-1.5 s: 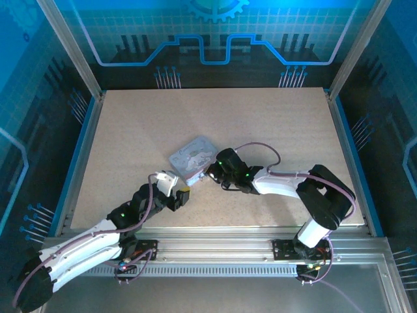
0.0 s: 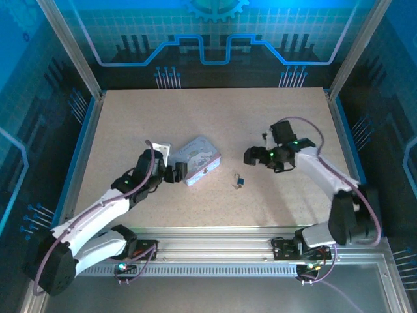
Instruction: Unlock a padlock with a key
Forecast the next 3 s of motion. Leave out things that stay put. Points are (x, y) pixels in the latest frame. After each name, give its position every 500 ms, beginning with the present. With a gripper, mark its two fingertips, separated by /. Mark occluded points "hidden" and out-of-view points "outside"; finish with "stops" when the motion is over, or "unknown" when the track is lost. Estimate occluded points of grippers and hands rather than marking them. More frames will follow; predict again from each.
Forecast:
robot's left gripper: (160, 161)/(180, 164) (142, 144)/(165, 146) (135, 144)/(157, 145) stops
robot's right gripper: (248, 158)/(267, 163) (277, 156)/(301, 158) (283, 148)/(305, 150) (276, 141)/(299, 142) (264, 142)/(284, 139) (272, 142)/(294, 141) (273, 146)/(295, 145)

